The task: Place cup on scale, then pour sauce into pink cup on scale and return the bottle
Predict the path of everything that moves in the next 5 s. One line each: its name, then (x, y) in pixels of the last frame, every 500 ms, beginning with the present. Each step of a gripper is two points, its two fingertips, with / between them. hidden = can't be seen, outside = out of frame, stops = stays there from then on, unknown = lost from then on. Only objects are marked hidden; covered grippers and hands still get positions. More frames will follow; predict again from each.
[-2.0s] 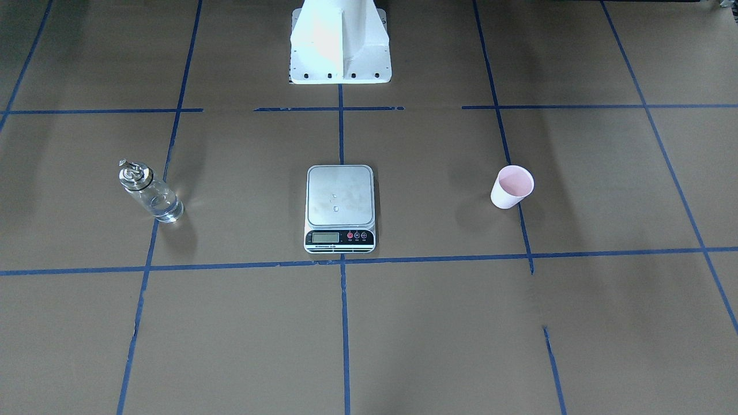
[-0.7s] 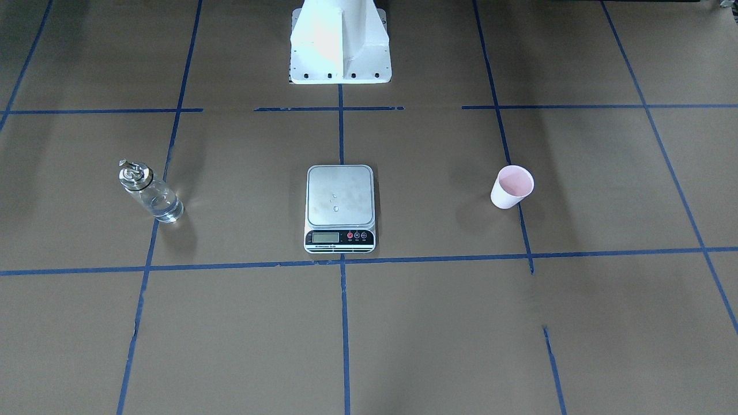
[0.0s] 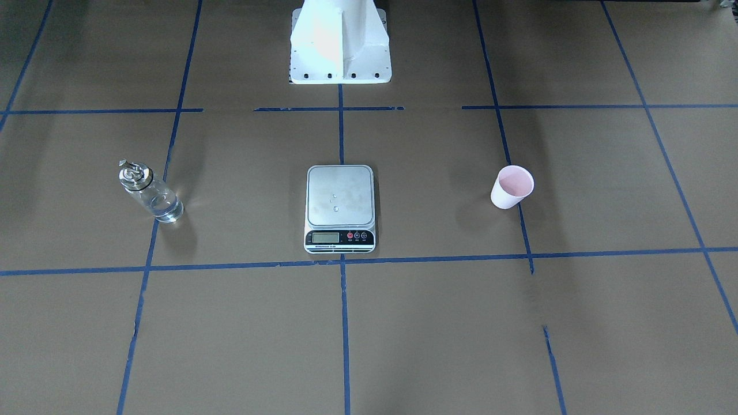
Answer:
pink cup: (512, 187) (512, 187) (512, 187) (512, 187) (512, 187) (506, 183) (491, 173) (456, 174) (394, 190) (341, 204) (341, 204)
right gripper: outside outside outside (569, 184)/(596, 189) (539, 180)/(559, 183) (517, 174)/(530, 176) (506, 167)/(514, 167) (473, 170)/(479, 170) (411, 186)/(417, 187) (359, 201)/(364, 202) (359, 201)/(364, 203)

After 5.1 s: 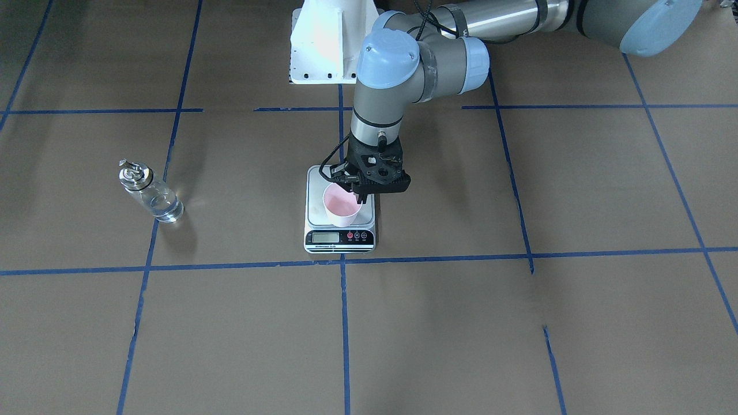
pink cup: (341, 204) (339, 201) (339, 196) (345, 190) stops
right gripper: (359, 202)/(364, 203) (355, 198)/(361, 200) (355, 194)/(361, 195) (363, 185)/(371, 187) (377, 176)/(401, 182) (390, 166)/(431, 177) (461, 165)/(517, 180) (642, 183)/(710, 202) outside outside outside

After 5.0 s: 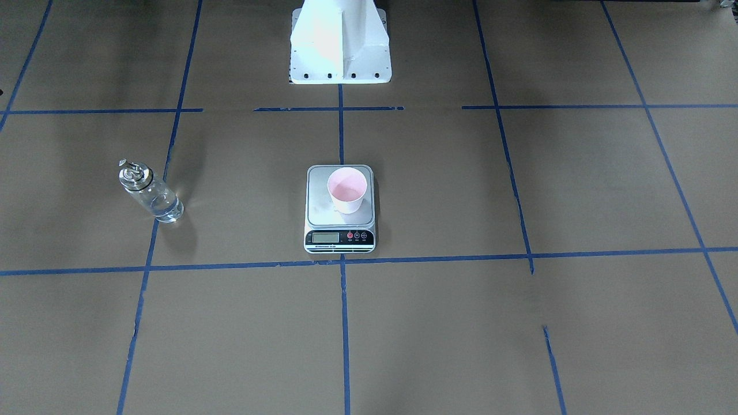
left gripper: outside (0, 175)/(14, 145) (0, 170)/(15, 139) (0, 164)/(17, 133) (0, 158)/(18, 126) (5, 149)/(39, 117) (17, 142)/(64, 112) (50, 140)/(101, 117) (78, 141)/(132, 125) (97, 150)/(150, 139) (116, 159)/(168, 153)

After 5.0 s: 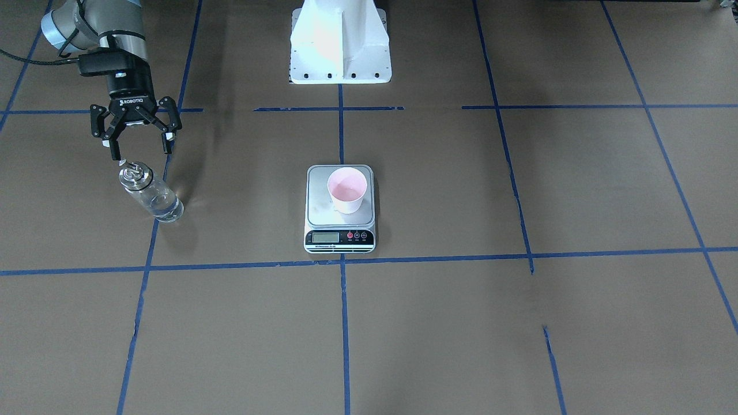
clear glass bottle with metal spout: (152, 194) (152, 194) (152, 194) (152, 194) (149, 195) (146, 196) (145, 196) (144, 197) (157, 193) (171, 187) (186, 182)
left gripper: (116, 159)/(168, 153) (120, 166)/(171, 162) (123, 173)/(174, 170) (126, 180)/(177, 179) (127, 192)/(177, 190) (128, 203)/(178, 201) (129, 211)/(178, 208) (130, 217)/(176, 214) (143, 215)/(186, 212) (157, 213)/(198, 208) (172, 210)/(211, 205)

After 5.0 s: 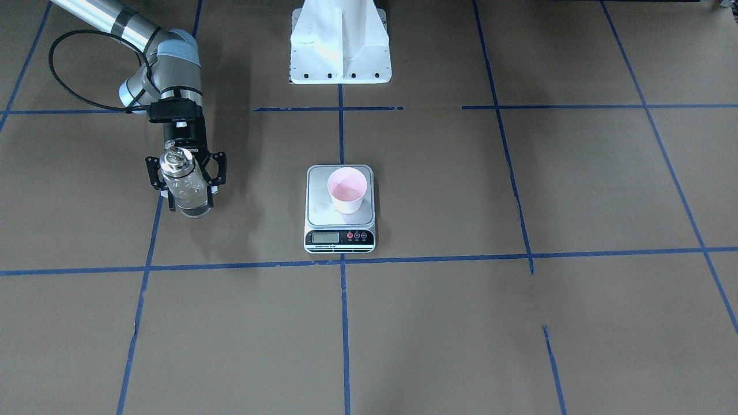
clear glass bottle with metal spout: (186, 182) (208, 184) (223, 180) (237, 175) (250, 171) (253, 169) (256, 167) (258, 166) (257, 165) stops
left gripper: (172, 210)/(211, 205) (191, 211)/(229, 208) (201, 204)/(237, 206) (209, 196)/(243, 202) (218, 188)/(249, 198) (220, 184)/(248, 197) (223, 180)/(247, 197) (225, 176)/(245, 196) (226, 173)/(240, 194) (227, 169)/(235, 191) (228, 166)/(231, 189)

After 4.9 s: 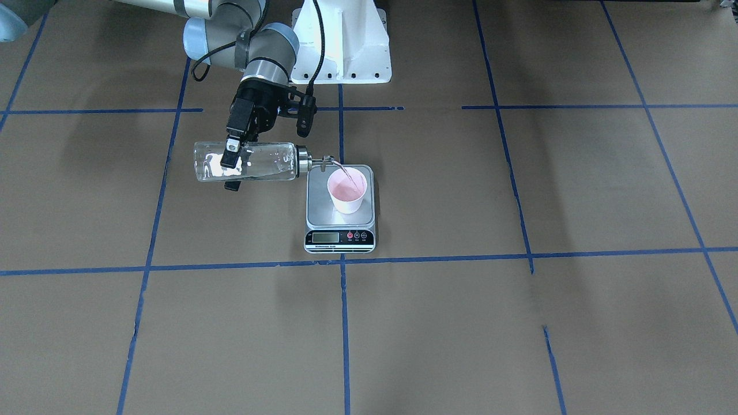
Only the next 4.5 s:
clear glass bottle with metal spout: (254, 161) (251, 162) (249, 163) (248, 163) (255, 159) (262, 154) (269, 149) (273, 143) (259, 136) (224, 137)
left gripper: (228, 166)/(232, 189) (225, 166)/(229, 189) (223, 167)/(225, 190) (221, 167)/(225, 190) (227, 167)/(239, 186) (233, 166)/(253, 182) (241, 167)/(268, 178) (249, 168)/(283, 170) (243, 166)/(279, 162) (214, 168)/(251, 160)

